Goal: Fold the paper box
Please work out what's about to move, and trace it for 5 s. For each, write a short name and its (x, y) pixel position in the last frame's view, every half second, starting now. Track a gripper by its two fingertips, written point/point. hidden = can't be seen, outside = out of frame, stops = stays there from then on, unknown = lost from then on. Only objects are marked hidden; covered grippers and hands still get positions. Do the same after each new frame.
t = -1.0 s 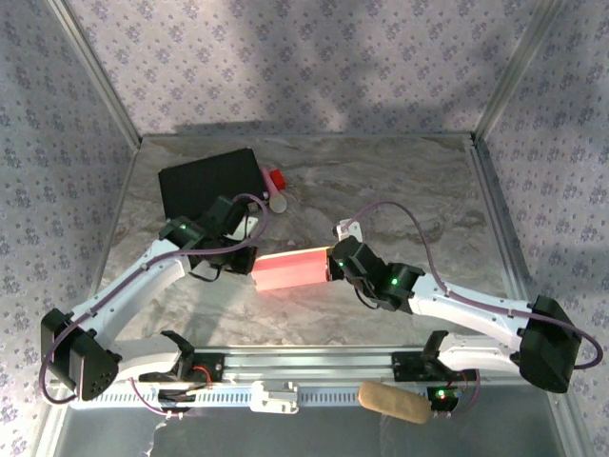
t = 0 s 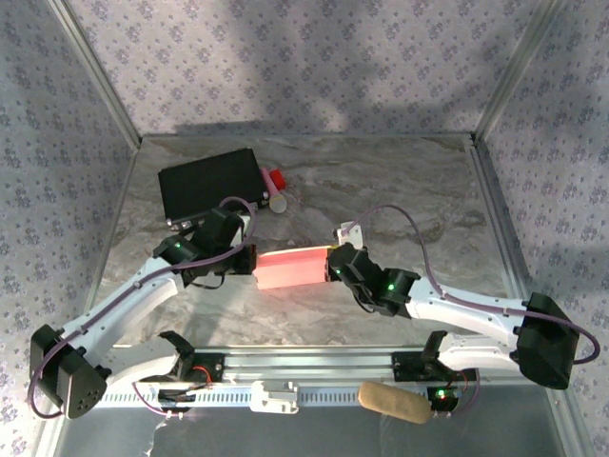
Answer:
robot's left gripper: (254, 262)/(254, 262) (253, 263)/(253, 263) (248, 262)/(248, 262) (249, 261)/(249, 261) (249, 261)/(250, 261) (251, 260)/(252, 260) (252, 260)/(252, 260) (253, 261)/(253, 261) (253, 260)/(254, 260) (238, 258)/(257, 257) (242, 257)/(255, 250)
robot's right gripper: (332, 250)/(332, 250) (333, 251)/(333, 251) (330, 253)/(330, 253) (329, 252)/(329, 251) (329, 254)/(329, 254) (326, 270)/(340, 268) (330, 262)/(347, 277) (332, 253)/(335, 278) (329, 253)/(330, 269) stops

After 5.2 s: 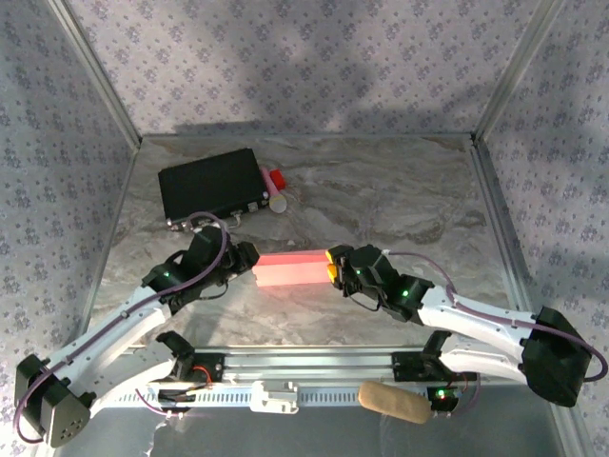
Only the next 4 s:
pink paper box: (292, 268) (292, 268) (292, 268) (294, 267) (310, 277) (311, 280) stops
robot's left gripper: (244, 259)/(255, 253) (248, 260)/(254, 256) (251, 263)/(254, 261) (252, 264)/(255, 262) (265, 289)/(273, 286) (245, 283)/(262, 277) (162, 256)/(193, 236) (154, 256)/(188, 247) (166, 228)/(199, 222)
robot's right gripper: (329, 254)/(329, 266) (329, 254)/(329, 265) (329, 257)/(330, 264) (331, 259)/(331, 263) (348, 289)/(350, 293) (351, 275)/(373, 293) (414, 236)/(449, 251) (420, 228)/(453, 236) (411, 217)/(443, 221)

